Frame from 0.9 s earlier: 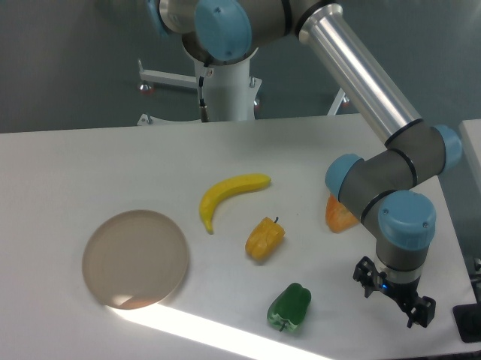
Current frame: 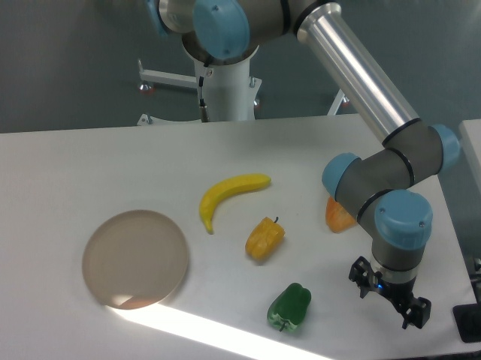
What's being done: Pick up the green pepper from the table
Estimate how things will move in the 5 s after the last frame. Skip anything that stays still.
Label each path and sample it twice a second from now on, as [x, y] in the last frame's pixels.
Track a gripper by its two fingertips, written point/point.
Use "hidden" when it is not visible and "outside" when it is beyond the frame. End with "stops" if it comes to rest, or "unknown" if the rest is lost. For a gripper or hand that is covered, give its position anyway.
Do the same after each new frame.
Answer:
green pepper: [289, 307] [289, 307] [289, 307] [289, 307] [289, 307] [289, 307] [289, 307] [290, 309] [297, 300] [311, 283] [326, 262]
gripper: [406, 322]/[365, 293] [391, 313]/[351, 284] [355, 294]/[312, 271] [332, 300]/[289, 285] [327, 302]/[286, 287] [319, 307]/[278, 290] [315, 306]/[275, 289] [302, 305]/[282, 297] [304, 305]/[289, 298] [326, 278]/[311, 269] [337, 257]/[323, 248]

